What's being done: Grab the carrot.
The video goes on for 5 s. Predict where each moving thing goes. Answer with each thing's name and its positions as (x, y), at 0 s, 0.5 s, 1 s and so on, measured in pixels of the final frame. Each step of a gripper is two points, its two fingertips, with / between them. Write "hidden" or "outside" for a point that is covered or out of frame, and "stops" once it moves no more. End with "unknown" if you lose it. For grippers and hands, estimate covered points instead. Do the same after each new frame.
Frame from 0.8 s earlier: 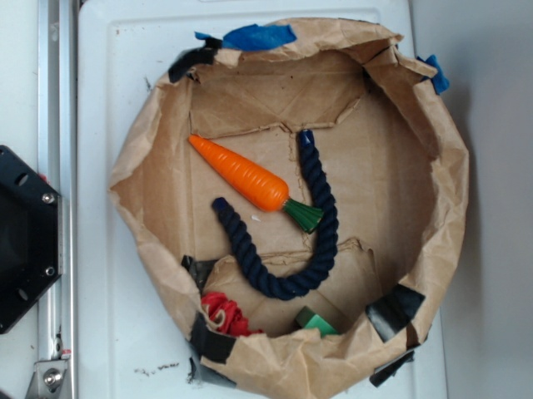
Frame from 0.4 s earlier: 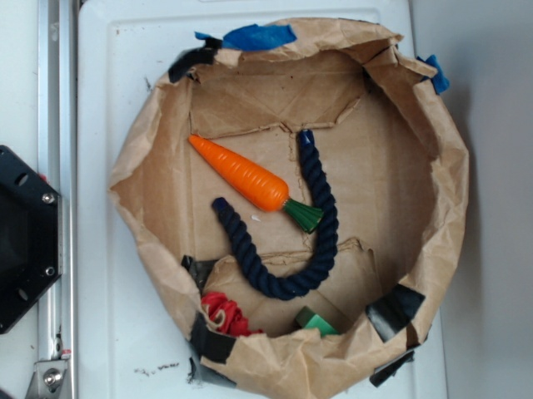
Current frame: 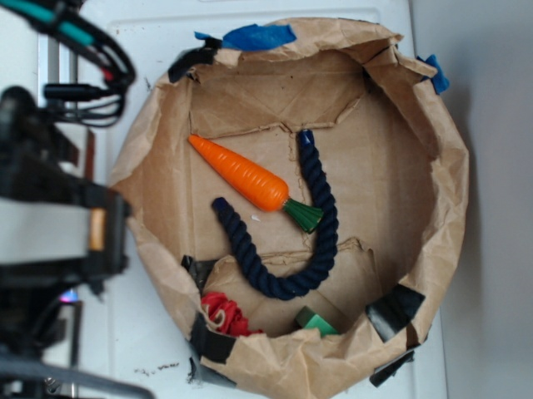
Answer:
black robot gripper: outside (207, 239)/(255, 163) (387, 101)/(429, 46) (392, 94)/(428, 48) (362, 113)/(401, 61) (300, 158)/(339, 105) (265, 190)/(306, 137) (252, 201)/(293, 150) (252, 208)/(289, 160) (255, 206)/(282, 173) (257, 205)/(282, 173)

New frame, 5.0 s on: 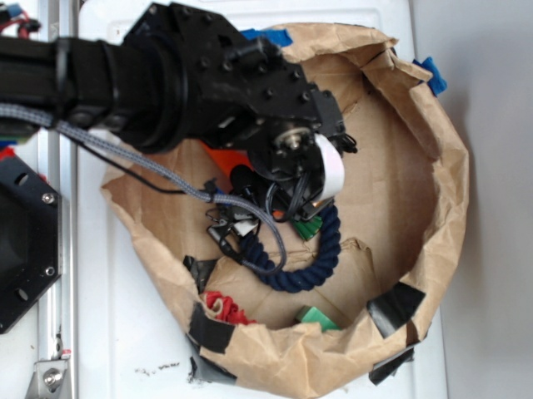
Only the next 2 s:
orange toy carrot: (257, 182) (267, 176) (271, 165) (265, 151) (261, 145)
black robot gripper: (257, 205)/(282, 173) (266, 201)/(292, 169) (274, 192)/(299, 158) (280, 178)/(296, 138) (285, 170)/(291, 126)

